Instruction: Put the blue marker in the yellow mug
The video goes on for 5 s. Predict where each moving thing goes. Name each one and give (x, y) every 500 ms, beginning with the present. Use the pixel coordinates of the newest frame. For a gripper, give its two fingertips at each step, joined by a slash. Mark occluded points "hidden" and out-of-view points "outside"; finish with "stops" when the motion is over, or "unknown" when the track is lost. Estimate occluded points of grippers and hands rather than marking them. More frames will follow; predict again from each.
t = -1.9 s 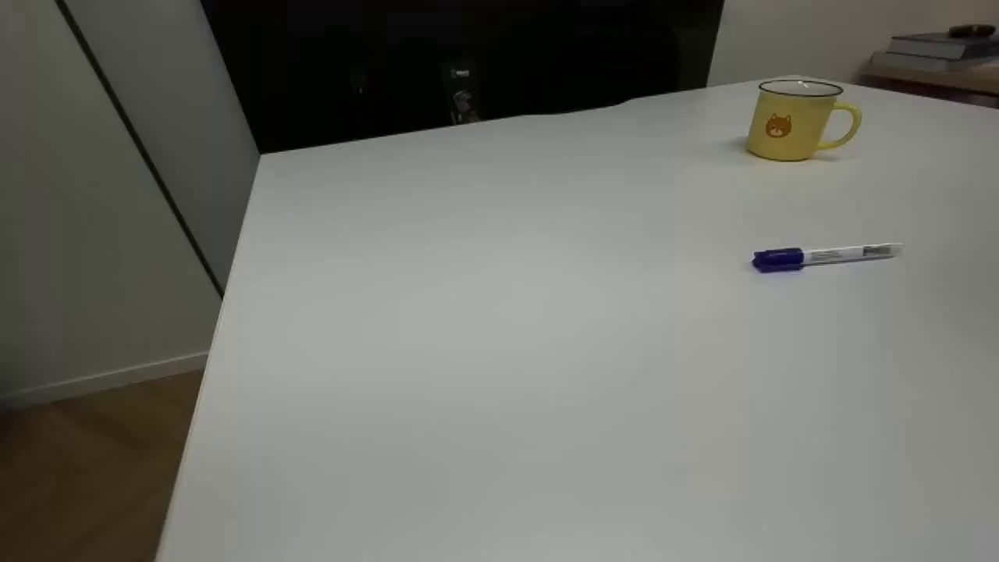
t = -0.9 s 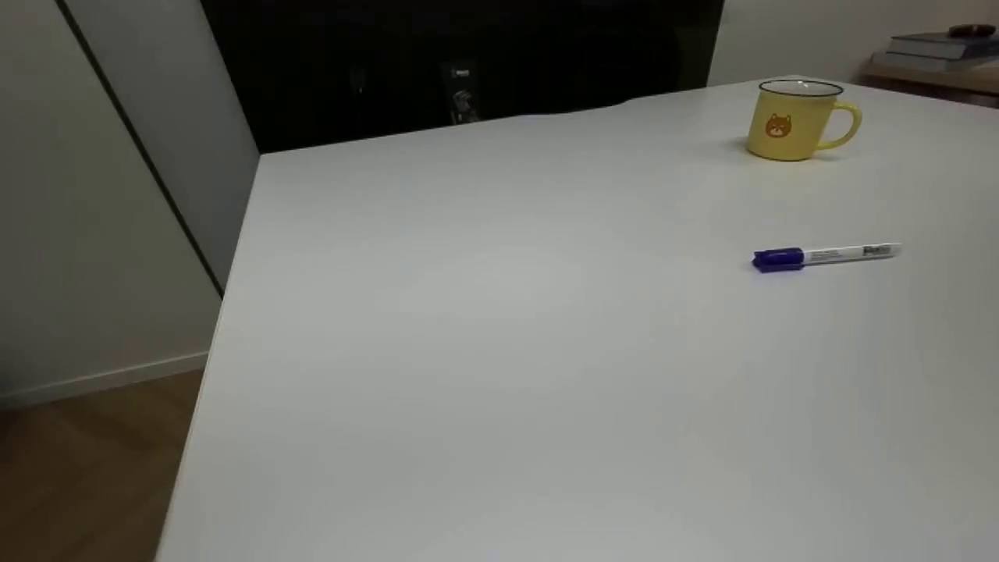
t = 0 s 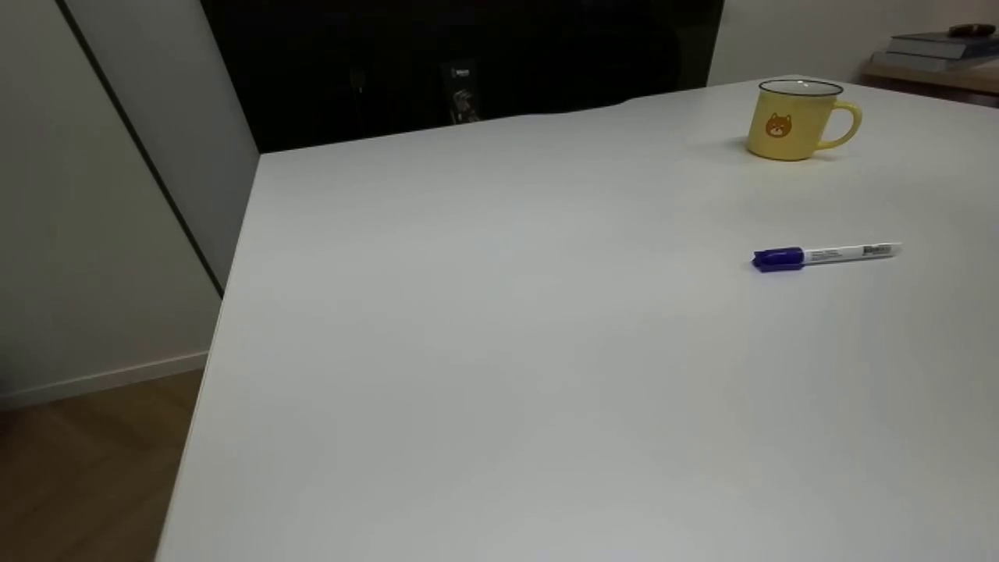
black robot gripper: outside outside outside outside (962, 43)/(997, 70) (921, 93)/(984, 124) (880, 144)/(970, 178) (844, 183)/(951, 221) (821, 198)/(919, 242) (821, 207)/(895, 243) (821, 216)/(872, 243)

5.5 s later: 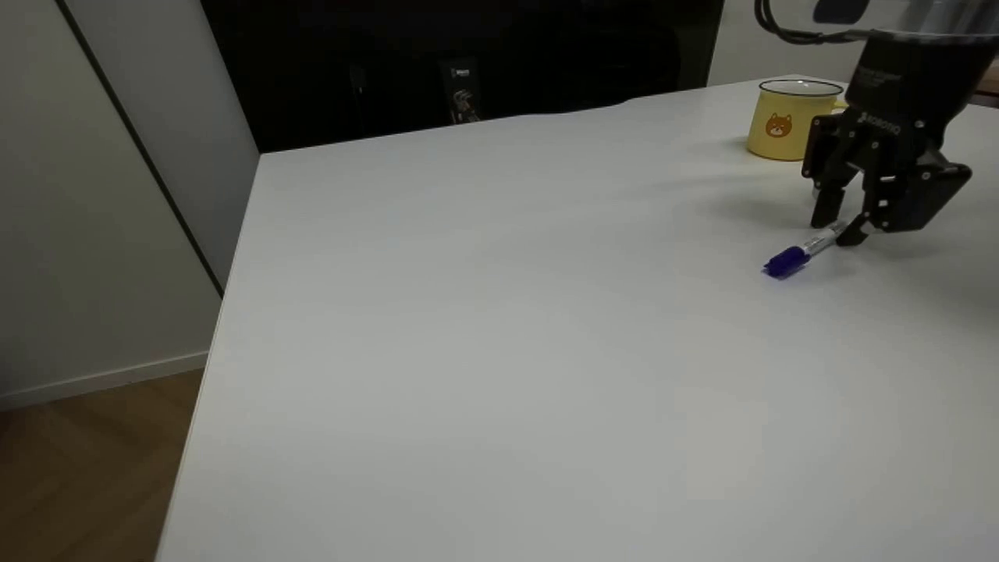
blue-capped white marker: (815, 245) (801, 223) (829, 193) (884, 113) (954, 53) (970, 3) hidden hidden hidden hidden hidden
black robot gripper: (821, 225)/(849, 244) (842, 219)/(855, 232) (874, 189)/(888, 200) (932, 100)/(947, 111) outside outside outside outside outside outside outside

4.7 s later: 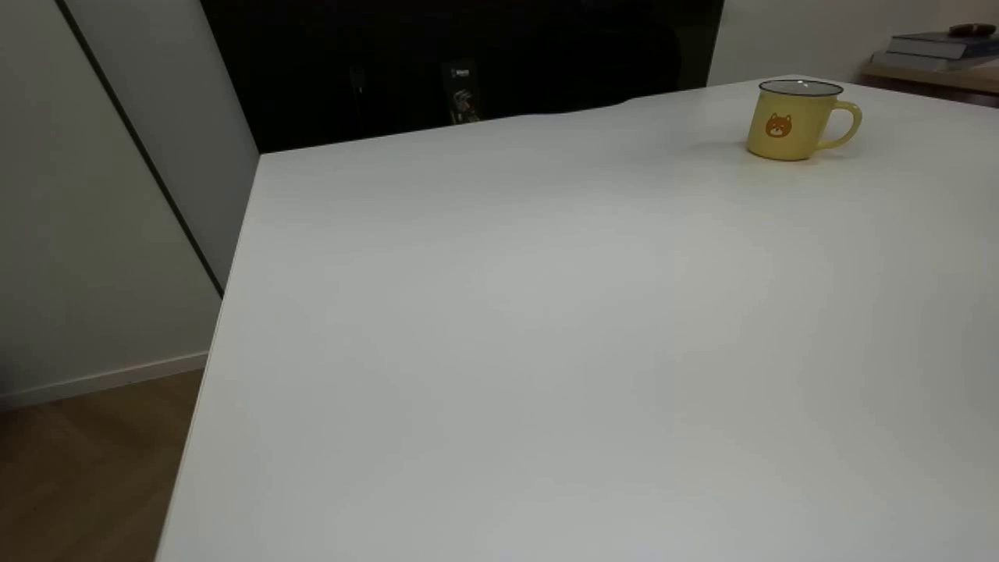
blue-capped white marker: hidden hidden hidden hidden (821, 0) (820, 3) (826, 20) (832, 37) (834, 55) (822, 75) (810, 95)

